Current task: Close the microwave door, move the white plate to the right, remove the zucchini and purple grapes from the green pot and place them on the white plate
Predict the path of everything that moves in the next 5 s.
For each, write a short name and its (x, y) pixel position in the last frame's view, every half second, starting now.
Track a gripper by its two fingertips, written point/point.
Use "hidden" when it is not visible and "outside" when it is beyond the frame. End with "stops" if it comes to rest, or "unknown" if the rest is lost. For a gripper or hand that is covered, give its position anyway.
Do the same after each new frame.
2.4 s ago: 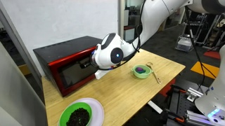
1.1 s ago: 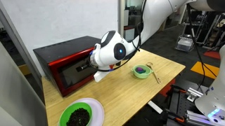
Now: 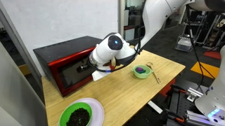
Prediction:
gripper: (90, 68)/(80, 72) (87, 66)/(74, 70) (84, 65)/(71, 69) (83, 68)/(70, 72) (85, 70)/(72, 76) (92, 73)/(80, 81) (93, 73)/(82, 82) (93, 74)/(82, 82) (99, 84)/(88, 92) (104, 87)/(95, 96) (109, 90)/(100, 99)

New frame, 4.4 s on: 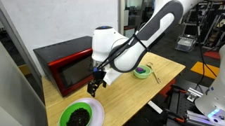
white plate: (81, 118) (81, 118) (81, 118) (81, 118) (81, 118) (81, 118) (81, 118) (82, 119) (85, 122) (87, 117) (95, 108)
green bowl of dark beans: (76, 117) (76, 117) (76, 117) (76, 117) (76, 117) (76, 117) (76, 117) (77, 118) (81, 122) (84, 116) (92, 107)
toy strawberry: hidden hidden hidden hidden hidden hidden hidden hidden hidden (101, 125) (107, 116)
gripper: (103, 87)/(93, 95) (109, 89)/(99, 98) (111, 94)/(102, 103) (109, 97)/(100, 106) (106, 98)/(97, 107) (105, 99)/(97, 108) (105, 100)/(98, 108) (102, 104)/(100, 106) (100, 104)/(100, 105) (102, 101)/(102, 102) (109, 94)/(109, 94)

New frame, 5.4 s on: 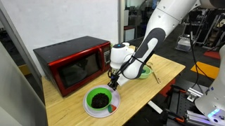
white plate: (102, 101) (106, 95) (110, 90) (114, 85) (118, 84) (119, 84) stops
green bowl of dark beans: (99, 99) (104, 92) (108, 87) (112, 83) (116, 81) stops
toy strawberry: (112, 108) (115, 102) (118, 97) (121, 92) (124, 90) stops
gripper: (115, 89)/(114, 89) (119, 85)/(119, 85) (123, 81)/(123, 81) (127, 79)/(126, 79) (130, 78)/(130, 78) (132, 78)/(131, 78) (134, 80)/(130, 81) (136, 78)/(128, 80) (134, 74)/(127, 77) (133, 69)/(125, 72) (134, 64)/(126, 67)

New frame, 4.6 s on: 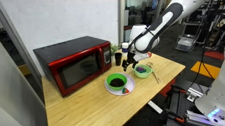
gripper: (133, 68)/(125, 71) (135, 63)/(127, 66) (136, 58)/(128, 60) (136, 58)/(128, 60) (136, 58)/(128, 60) (136, 58)/(128, 60) (136, 58)/(130, 60) (135, 56)/(134, 59) (135, 57)/(138, 60) (139, 59)/(143, 62) (139, 59)/(143, 63)

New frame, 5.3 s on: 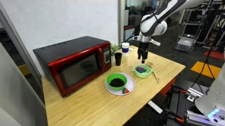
gripper: (139, 59)/(143, 63) (139, 60)/(144, 64) (140, 62)/(145, 66) (141, 64)/(147, 69) (142, 65)/(148, 69) (141, 65)/(147, 70) (139, 67)/(144, 71) (137, 68)/(143, 72) (138, 68)/(143, 72) (138, 69)/(143, 73) (138, 70)/(143, 74)

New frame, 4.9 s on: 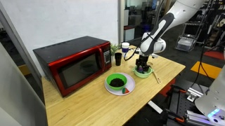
dark green zucchini: (142, 71) (142, 71) (142, 71) (141, 71) (141, 67) (141, 62) (139, 61) (138, 63) (136, 64) stops
gripper: (138, 70)/(143, 74) (137, 70)/(143, 74) (137, 71)/(141, 74) (138, 72)/(139, 73) (137, 68)/(139, 69) (137, 63)/(139, 63) (133, 60)/(134, 61) (132, 62)/(132, 63) (131, 64)/(131, 65) stops

